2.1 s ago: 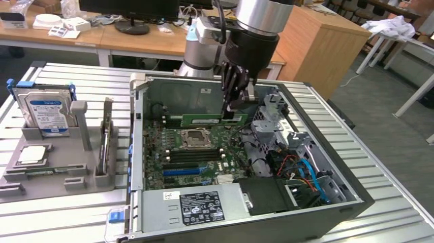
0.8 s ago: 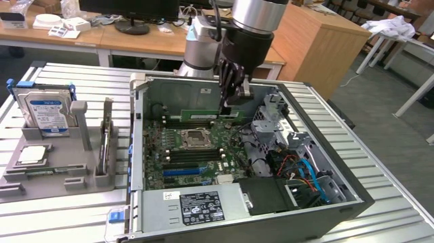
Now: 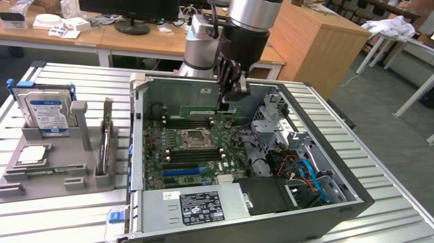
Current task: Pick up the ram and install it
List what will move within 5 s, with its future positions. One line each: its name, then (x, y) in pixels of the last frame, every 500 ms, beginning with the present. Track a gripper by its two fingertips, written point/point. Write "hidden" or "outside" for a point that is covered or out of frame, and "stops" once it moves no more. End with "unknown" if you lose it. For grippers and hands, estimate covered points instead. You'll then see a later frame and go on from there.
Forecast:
green RAM stick: (211, 111) (211, 111) (210, 112) (209, 114) (208, 116) (207, 118) (206, 121) (205, 123) stops
gripper: (221, 108)/(221, 109) (221, 107)/(221, 108) (220, 108)/(221, 108) (220, 110)/(220, 111) (219, 113)/(219, 114) (217, 116)/(218, 117) (217, 119)/(217, 119) stops

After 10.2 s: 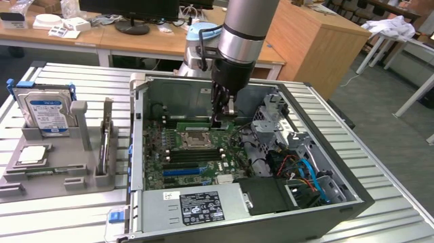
green RAM stick: (204, 128) (204, 130) (203, 132) (203, 134) (202, 136) (202, 137) (201, 139) stops
gripper: (214, 126)/(215, 126) (214, 128)/(214, 128) (213, 130)/(213, 130) (213, 132)/(213, 132) (212, 134)/(212, 134) (212, 135)/(212, 136) (211, 137)/(211, 138) stops

